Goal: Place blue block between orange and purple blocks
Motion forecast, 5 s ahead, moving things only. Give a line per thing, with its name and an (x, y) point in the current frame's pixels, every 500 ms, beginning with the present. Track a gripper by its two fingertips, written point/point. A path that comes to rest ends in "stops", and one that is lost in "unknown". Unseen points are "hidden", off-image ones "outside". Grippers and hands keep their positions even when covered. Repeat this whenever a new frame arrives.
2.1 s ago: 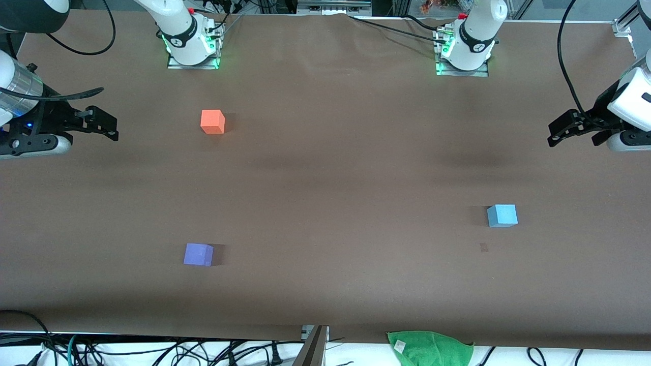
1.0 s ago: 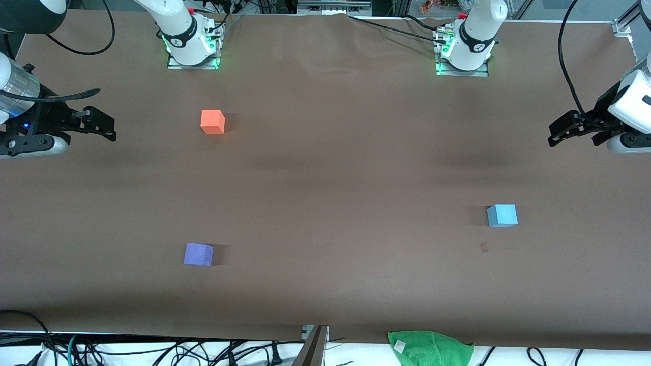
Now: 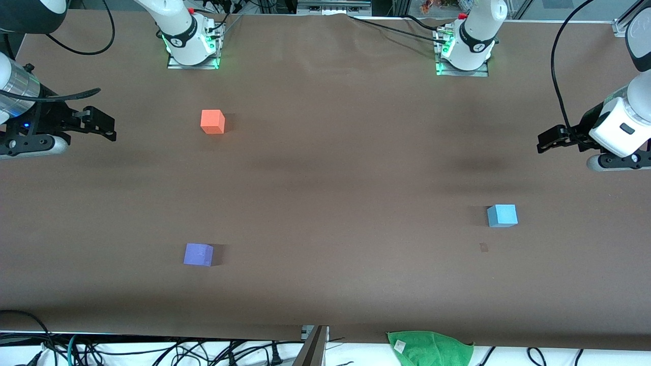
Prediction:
light blue block: (503, 216) (503, 216) (503, 216) (503, 216) (503, 216) (503, 216) (500, 216) (492, 211) (456, 203) (421, 197) hidden
robot's left gripper: (540, 149)/(578, 147) (539, 148)/(577, 146) (531, 155)/(567, 153) (507, 179)/(538, 176) (493, 207)/(519, 202) (491, 219)/(517, 215) (493, 220)/(509, 218) (493, 219)/(508, 218) (453, 207)/(469, 208) (367, 181)/(384, 180) (294, 158)/(311, 156)

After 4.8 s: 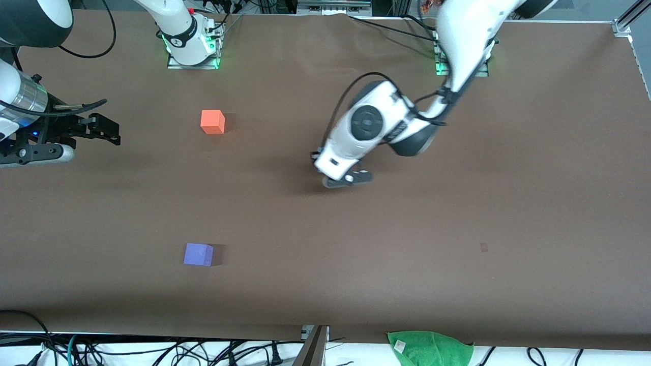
robot's left gripper: (322, 162)/(339, 160) (285, 161)/(300, 160) (283, 170)/(309, 168) (331, 188)/(361, 180) (424, 159)/(461, 151) (519, 130)/(560, 125) (518, 129)/(556, 125) (524, 134)/(562, 130) stops
robot's right gripper: (77, 145)/(117, 141) (84, 150)/(123, 146) (84, 151)/(123, 147) (108, 154)/(145, 150) (186, 164)/(220, 159) (246, 166)/(277, 161) (268, 170)/(296, 166) (275, 168)/(302, 165) (277, 164)/(303, 161) (276, 163)/(301, 160) (283, 163)/(299, 162)

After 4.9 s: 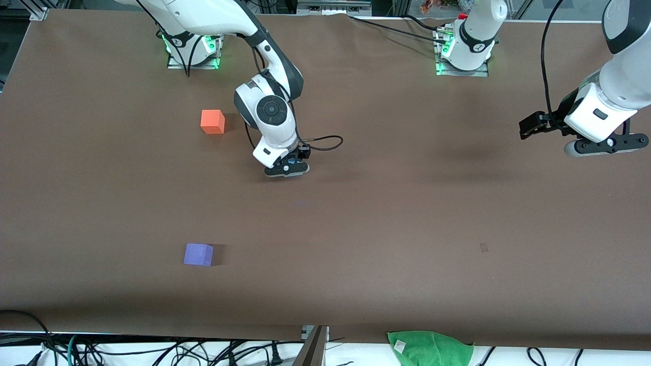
light blue block: (292, 164) (259, 171) (226, 178) (203, 183) stops
robot's right gripper: (282, 163)/(299, 161) (247, 171)/(264, 171) (202, 179)/(219, 181) (190, 179)/(206, 181) (194, 180)/(209, 180) (189, 181)/(214, 181) (165, 182)/(195, 179) (129, 166)/(164, 161) (91, 141)/(129, 135) (56, 122)/(99, 116) (57, 110)/(99, 107)

